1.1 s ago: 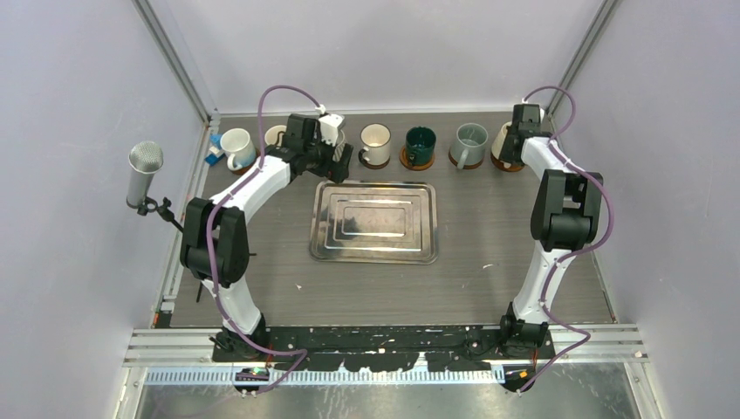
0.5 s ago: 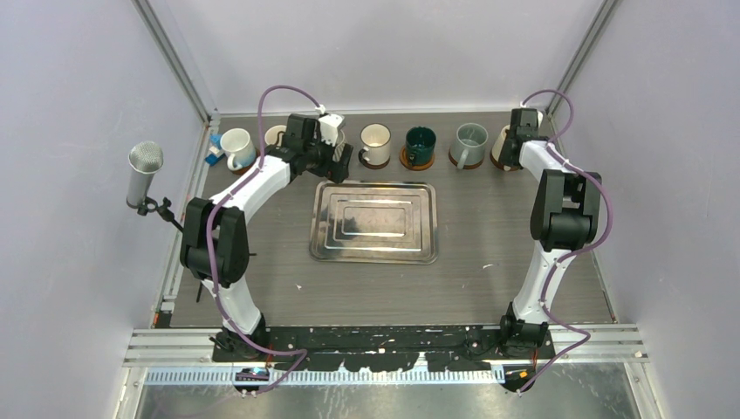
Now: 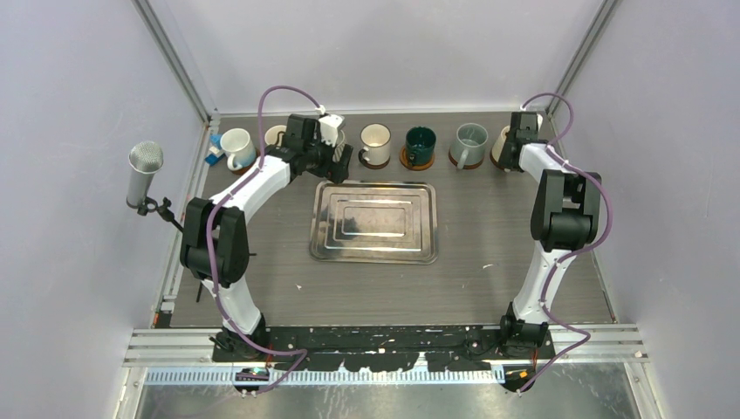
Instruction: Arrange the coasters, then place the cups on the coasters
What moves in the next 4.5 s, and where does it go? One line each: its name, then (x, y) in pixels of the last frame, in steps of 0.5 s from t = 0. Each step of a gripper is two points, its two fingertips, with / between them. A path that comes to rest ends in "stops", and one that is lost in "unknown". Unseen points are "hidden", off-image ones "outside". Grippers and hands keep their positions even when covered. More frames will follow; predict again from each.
metal tray: (373, 222) (373, 222) (373, 222) (373, 222) (373, 222) (372, 223) (378, 233) (380, 242) stops
robot's left gripper: (320, 163)/(347, 175) (320, 163)/(347, 175) (321, 166)/(347, 180) (309, 195)/(330, 213) (303, 204)/(321, 222) (307, 207)/(319, 217) (316, 229)/(323, 237) (316, 242)/(324, 251) (313, 236)/(326, 254) (312, 167)/(336, 186)
robot's right gripper: (506, 166)/(514, 168) (505, 165)/(515, 168) (503, 164)/(517, 167) (472, 168)/(493, 164) (424, 202)/(439, 192) (426, 201)/(439, 193) (432, 211)/(441, 206) (436, 220)/(445, 214) (433, 216)/(448, 207) (432, 164)/(453, 156)

